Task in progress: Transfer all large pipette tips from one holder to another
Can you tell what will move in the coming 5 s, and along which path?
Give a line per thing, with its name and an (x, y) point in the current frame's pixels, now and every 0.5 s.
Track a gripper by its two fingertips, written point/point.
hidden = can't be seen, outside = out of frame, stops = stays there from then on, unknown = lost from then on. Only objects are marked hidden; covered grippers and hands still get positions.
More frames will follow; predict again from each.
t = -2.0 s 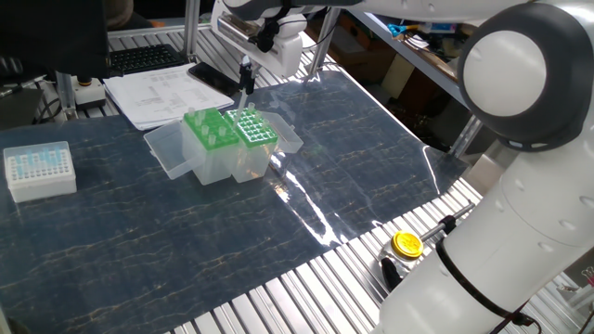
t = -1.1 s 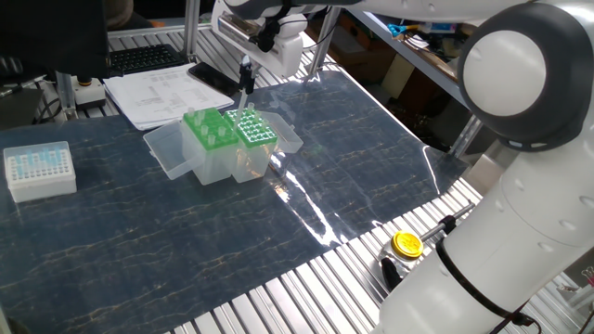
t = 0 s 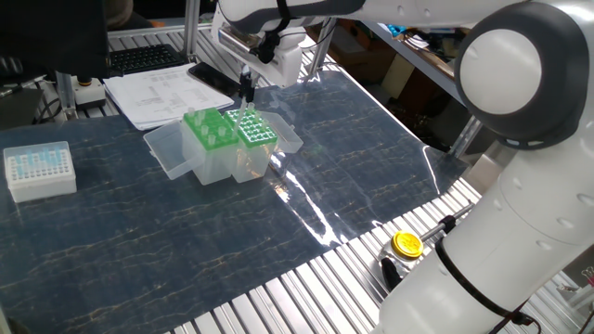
large clear pipette tip: (239, 117) (238, 121) (237, 126) (235, 130) (230, 147) stops
gripper: (247, 100)/(245, 99) (247, 108)/(245, 107) (247, 111)/(245, 110) (245, 112)/(243, 111) (245, 112)/(243, 111) (245, 112)/(243, 111) (259, 121)/(231, 102) (267, 119)/(235, 103) (277, 117)/(242, 105) (284, 114)/(249, 107) (287, 113)/(252, 109)

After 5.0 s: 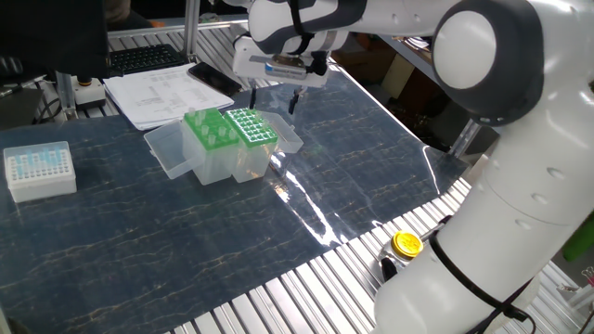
gripper: (287, 113)/(253, 109) (287, 115)/(253, 111) (285, 118)/(252, 114) (283, 124)/(250, 120) (282, 128)/(249, 124) (281, 129)/(249, 124) (281, 129)/(249, 124) (281, 129)/(249, 124) (281, 129)/(249, 124) (267, 127)/(264, 126) (267, 122)/(265, 122)

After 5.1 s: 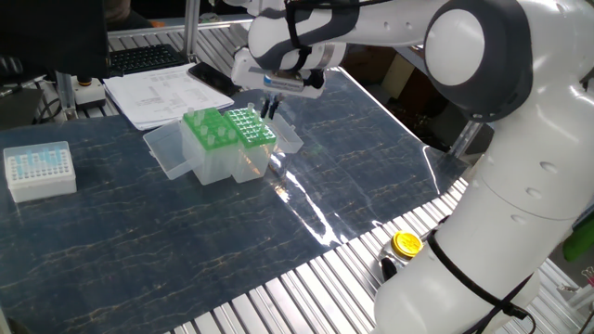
large clear pipette tip: (261, 136) (261, 125) (263, 114) (265, 102) (264, 95) (261, 90) (258, 89) (249, 89) (245, 90) (239, 92) (231, 96)
gripper: (267, 119)/(265, 119) (266, 109)/(264, 109) (269, 97)/(267, 96) (269, 86)/(266, 86) (268, 78)/(265, 77) (268, 72)/(265, 72) (265, 71)/(263, 70) (254, 72)/(252, 71) (252, 72)/(250, 71) (241, 76)/(239, 75) (238, 79)/(236, 77)

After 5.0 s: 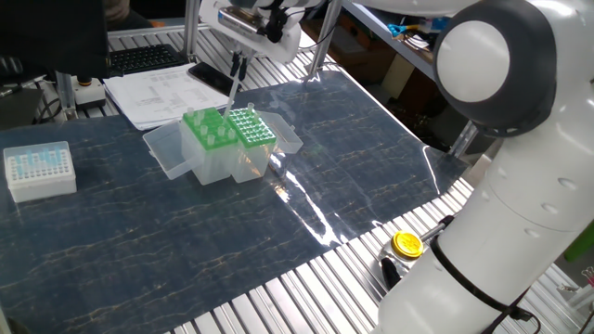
large clear pipette tip: (231, 96) (232, 98) (232, 101) (229, 109) (227, 118) (225, 126) (222, 134) (221, 139) stops
gripper: (238, 79)/(236, 77) (239, 80)/(237, 79) (239, 82)/(237, 80) (239, 86)/(237, 85) (239, 90)/(237, 89) (238, 92)/(236, 90) (238, 92)/(236, 90) (238, 92)/(236, 90) (252, 99)/(219, 82) (255, 99)/(221, 84) (262, 98)/(227, 90)

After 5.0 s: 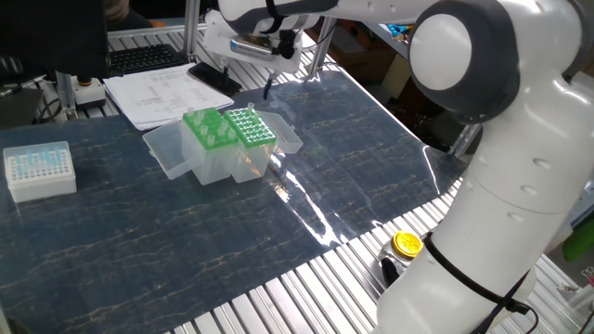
gripper: (262, 98)/(227, 89) (270, 99)/(236, 95) (274, 102)/(241, 99) (274, 107)/(242, 104) (274, 111)/(241, 110) (274, 117)/(242, 116) (274, 117)/(242, 116) (274, 117)/(242, 116) (274, 117)/(242, 116) (259, 117)/(257, 116) (260, 116)/(258, 116)

